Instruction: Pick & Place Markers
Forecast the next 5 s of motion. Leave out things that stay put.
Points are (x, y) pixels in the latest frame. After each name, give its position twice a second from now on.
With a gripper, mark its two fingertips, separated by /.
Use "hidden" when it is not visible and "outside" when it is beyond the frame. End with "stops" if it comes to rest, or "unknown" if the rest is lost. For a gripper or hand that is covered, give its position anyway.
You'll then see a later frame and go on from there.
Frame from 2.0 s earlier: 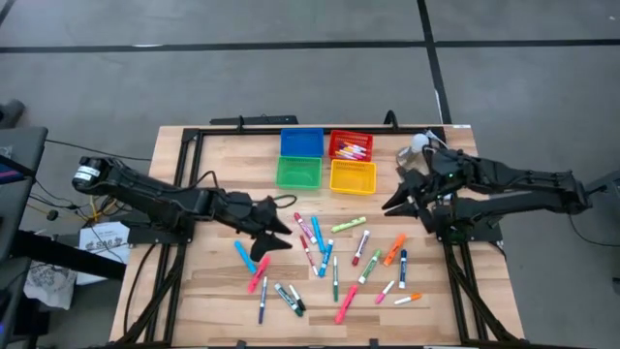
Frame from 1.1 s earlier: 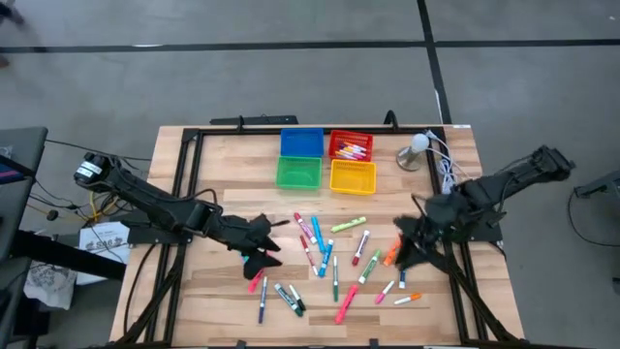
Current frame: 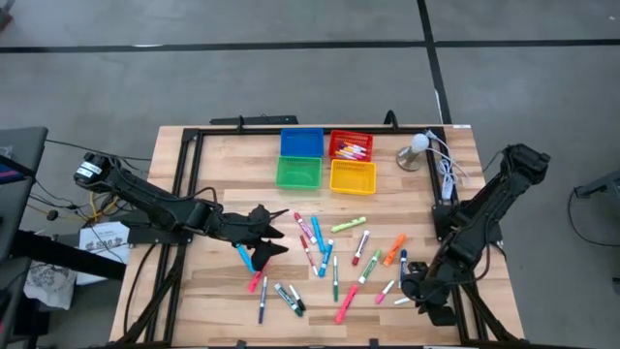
white marker with orange cap: (408, 299) (408, 299) (408, 299) (408, 299) (408, 299) (408, 299) (408, 299) (408, 299) hidden (408, 317) (378, 283)
robot's right gripper: (420, 313)/(419, 309) (415, 310)/(412, 300) (424, 324)/(416, 308) (419, 322)/(414, 307) (418, 311)/(415, 295) (415, 307)/(413, 292) (412, 300)/(411, 291) (412, 296)/(412, 294) (422, 314)/(422, 313) (421, 322)/(421, 321) (389, 296)/(389, 295)

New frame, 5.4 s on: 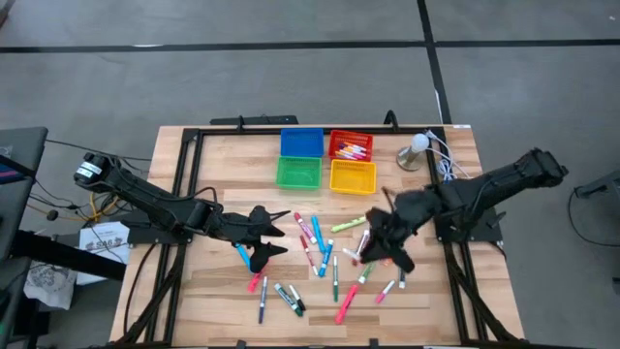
white marker with orange cap: (354, 256) (341, 205) (358, 130) (353, 135) (349, 142) (348, 147) stops
robot's left gripper: (286, 236)/(287, 251) (287, 233)/(288, 249) (291, 218)/(293, 233) (294, 201)/(298, 215) (295, 196)/(299, 210) (295, 196)/(299, 209) (295, 196)/(299, 209) (295, 196)/(300, 209) (296, 195)/(300, 209) (296, 210)/(299, 225) (294, 228)/(295, 244)
robot's right gripper: (361, 261)/(361, 260) (342, 208)/(342, 207) (359, 135)/(360, 134) (357, 136)/(357, 135) (351, 143)/(351, 142) (353, 148)/(354, 146) (355, 149)/(356, 147) (354, 151)/(356, 146) (346, 137)/(349, 131) (366, 171)/(366, 164) (378, 192)/(378, 186)

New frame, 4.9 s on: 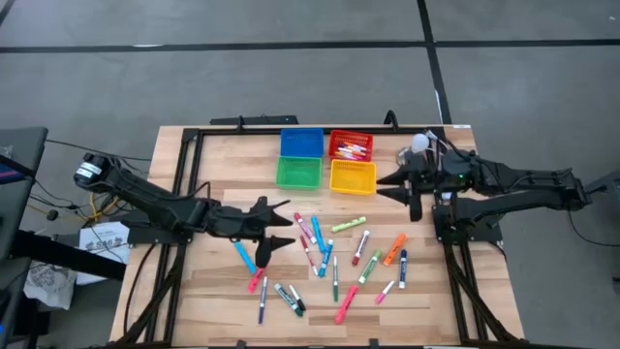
robot's left gripper: (294, 225)/(295, 241) (291, 239)/(291, 255) (299, 264)/(297, 280) (310, 280)/(306, 297) (302, 283)/(297, 299) (304, 275)/(297, 291) (305, 282)/(297, 297) stops

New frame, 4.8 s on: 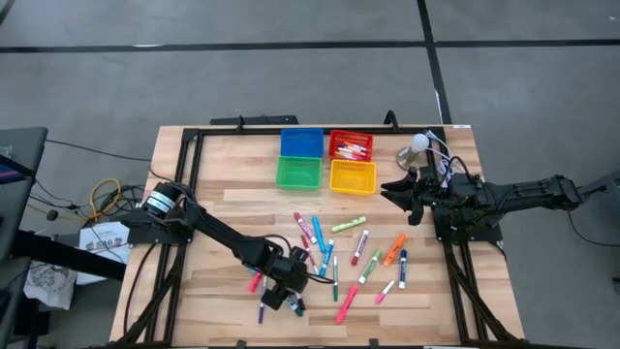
white marker with black cap: (297, 298) (297, 298) (297, 298) (300, 297) (307, 295) stops
dark green dry-erase marker: (289, 300) (289, 300) (289, 300) (285, 303) (276, 311) stops
robot's left gripper: (303, 280)/(294, 294) (304, 284)/(294, 297) (305, 284)/(296, 298) (303, 286)/(294, 298) (305, 289)/(298, 298) (308, 288)/(301, 296) (310, 289)/(302, 296) (313, 294)/(304, 300) (314, 294)/(307, 301) stops

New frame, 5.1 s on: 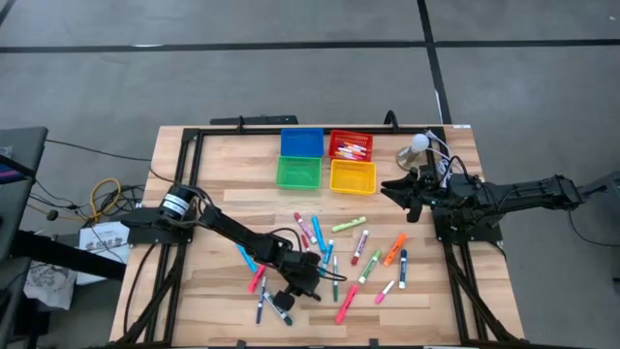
white marker with black cap: (309, 293) (310, 292) (314, 274) (321, 234) (333, 164) (336, 153) (337, 153) (337, 154) (337, 154) (337, 154) (338, 147)
robot's left gripper: (312, 294)/(310, 297) (313, 293)/(312, 296) (317, 278)/(316, 282) (329, 236)/(329, 239) (338, 157)/(339, 160) (338, 150)/(339, 153) (339, 153)/(340, 156) (339, 154)/(340, 157) (339, 154)/(340, 157) (339, 154)/(340, 159) (319, 136)/(322, 150)
robot's right gripper: (380, 190)/(381, 185) (380, 190)/(381, 185) (380, 189)/(381, 185) (382, 192)/(381, 188) (373, 191)/(372, 186) (349, 177)/(349, 167) (333, 172)/(332, 161) (327, 169)/(327, 157) (327, 165)/(326, 160) (327, 162)/(327, 161) (328, 156)/(328, 156)

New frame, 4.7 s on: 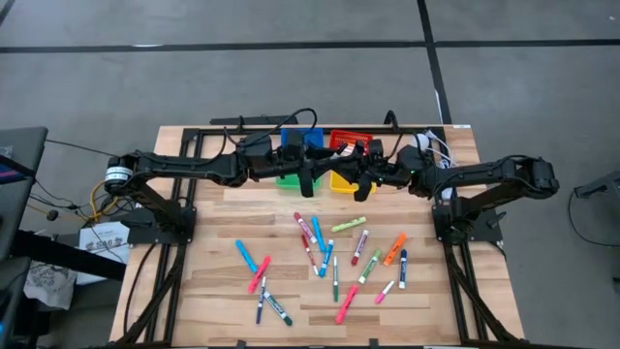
white marker with black cap: (337, 153) (339, 142) hidden hidden (345, 142) (347, 144) (352, 146) stops
robot's left gripper: (337, 151)/(339, 160) (301, 140)/(305, 154) (278, 160)/(281, 172) (274, 169)/(277, 180) stops
robot's right gripper: (327, 161)/(327, 161) (334, 147)/(334, 147) (348, 124)/(348, 124) (349, 143)/(350, 142) (357, 151)/(358, 149) (357, 152)/(358, 148) (351, 152)/(353, 149) (366, 219)/(365, 215) (384, 263)/(382, 260) (387, 290)/(385, 285) (386, 303)/(379, 290)

